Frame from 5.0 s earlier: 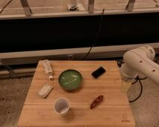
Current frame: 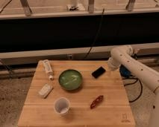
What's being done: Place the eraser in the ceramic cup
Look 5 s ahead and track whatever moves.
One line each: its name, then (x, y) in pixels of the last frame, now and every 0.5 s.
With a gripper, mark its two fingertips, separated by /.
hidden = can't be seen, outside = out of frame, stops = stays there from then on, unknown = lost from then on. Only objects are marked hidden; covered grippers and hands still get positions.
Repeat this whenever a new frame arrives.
robot's right gripper: (110, 78)/(105, 65) (109, 77)/(103, 64) (106, 78)/(100, 65) (104, 78)/(97, 67) (104, 78)/(96, 67) (104, 79)/(96, 68) (104, 80)/(96, 69) (104, 80)/(96, 69) stops

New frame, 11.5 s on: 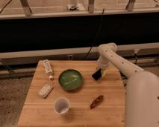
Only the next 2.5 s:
black eraser: (98, 74) (97, 75) (95, 76) (94, 78) (92, 79) (89, 81)
robot's right gripper: (99, 75)/(99, 75) (98, 76)/(97, 76) (97, 78)/(96, 77) (95, 78)/(95, 78) (94, 79)/(93, 78) (92, 80)/(91, 80)

